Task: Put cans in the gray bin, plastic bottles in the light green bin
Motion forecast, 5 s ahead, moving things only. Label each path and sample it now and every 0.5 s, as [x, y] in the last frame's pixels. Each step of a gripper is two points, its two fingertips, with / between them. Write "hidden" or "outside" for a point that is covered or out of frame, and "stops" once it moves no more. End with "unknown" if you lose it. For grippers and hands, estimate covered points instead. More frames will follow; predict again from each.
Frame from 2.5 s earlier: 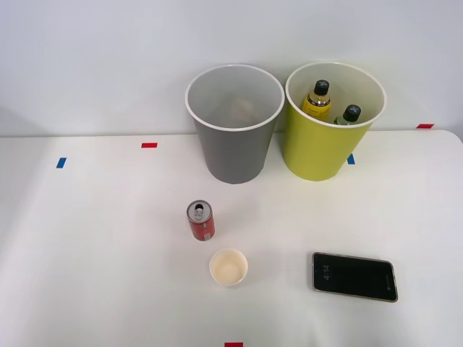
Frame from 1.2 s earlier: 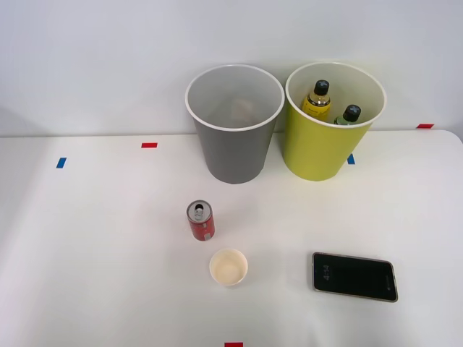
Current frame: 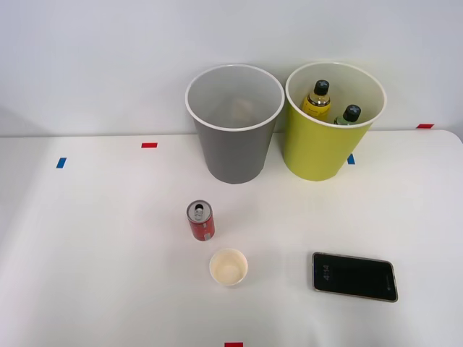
robot's right gripper: outside outside outside outside outside outside outside outside outside/[379, 310] [296, 294]/[334, 252] [277, 281]/[306, 235]

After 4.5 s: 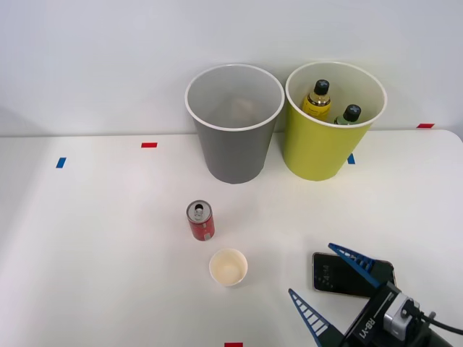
robot's right gripper: [294, 293]/[332, 251] [276, 279]/[304, 232] [260, 256]/[283, 208] [242, 260]/[259, 211] [228, 250]/[247, 205] [206, 245]/[228, 201] [195, 242]/[217, 198] [193, 243]/[214, 198] [196, 241]/[217, 199] [197, 242]/[220, 203] [195, 244]/[219, 206]

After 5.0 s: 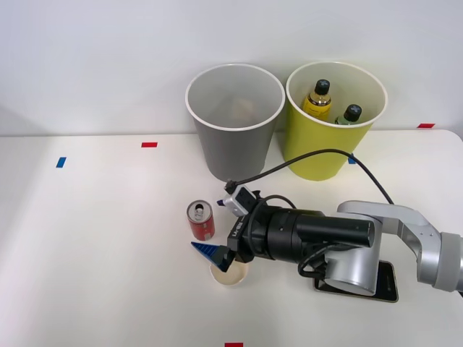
red soda can: [201, 220] [201, 220] [201, 220] [201, 220] [206, 220] [193, 210] [194, 180] [212, 144] [223, 111] [233, 77] [239, 52]
robot's right gripper: [195, 244]/[219, 206] [193, 240]/[217, 203] [191, 238]/[214, 202] [189, 235]/[210, 203] [199, 221]/[202, 216] [187, 210]/[187, 209] [182, 180]/[183, 179] [197, 141]/[198, 141] [221, 75]/[222, 75] [233, 46]/[234, 46] [228, 45]/[229, 44]

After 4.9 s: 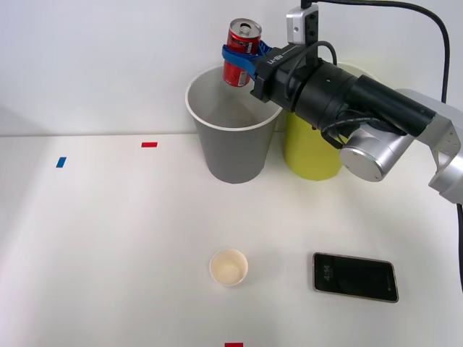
red soda can: [241, 52] [234, 77] [231, 122] hidden hidden hidden hidden hidden hidden hidden hidden
robot's right gripper: [231, 44]/[232, 44] [222, 45]/[233, 40] [215, 62]/[254, 38] [260, 103]/[297, 76] [319, 132]/[362, 111] [358, 162]/[408, 154] [375, 198]/[430, 196] [385, 213]/[443, 216] [380, 210]/[438, 216] [369, 234]/[426, 240] [345, 285]/[407, 277]

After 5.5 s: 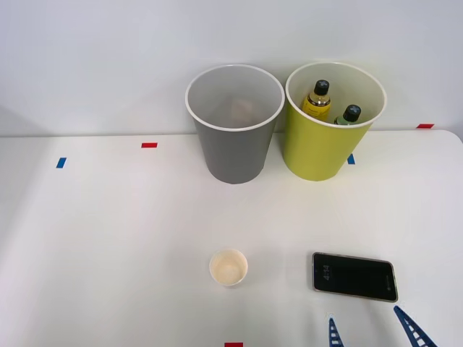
robot's right gripper: [335, 322]/[395, 311] [333, 333]/[394, 321] stops

